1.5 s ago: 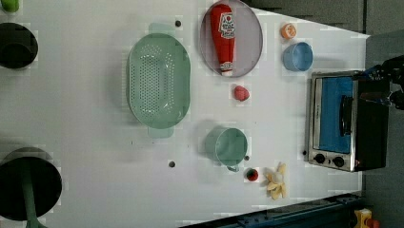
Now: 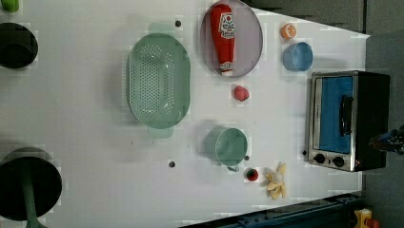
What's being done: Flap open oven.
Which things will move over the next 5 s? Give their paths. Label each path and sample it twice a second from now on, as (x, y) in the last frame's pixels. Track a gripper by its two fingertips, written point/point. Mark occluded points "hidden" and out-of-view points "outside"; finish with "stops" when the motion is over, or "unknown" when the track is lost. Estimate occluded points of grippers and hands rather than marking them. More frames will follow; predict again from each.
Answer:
blue oven door with black handle: (336, 115) (336, 115) (336, 115) (336, 115) (336, 115) (336, 115) (336, 115) (333, 115) (324, 114) (309, 113) (305, 113)
black robot gripper: (372, 147)/(370, 141) (362, 128)/(365, 133) (357, 123)/(360, 128) (352, 117)/(356, 122) (348, 118)/(353, 121) (346, 117)/(351, 118) (343, 115)/(348, 116) (333, 114)/(339, 115) (316, 114)/(321, 115) (288, 116)/(293, 117) (282, 114)/(287, 115)

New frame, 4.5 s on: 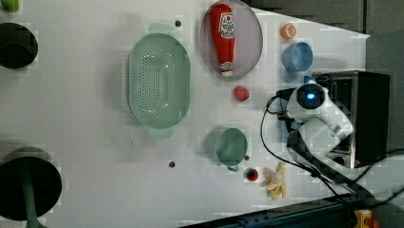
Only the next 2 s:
black robot gripper: (288, 116)/(293, 117) (282, 114)/(287, 115) (281, 103)/(286, 102) (303, 89)/(309, 89) (338, 95)/(345, 87)

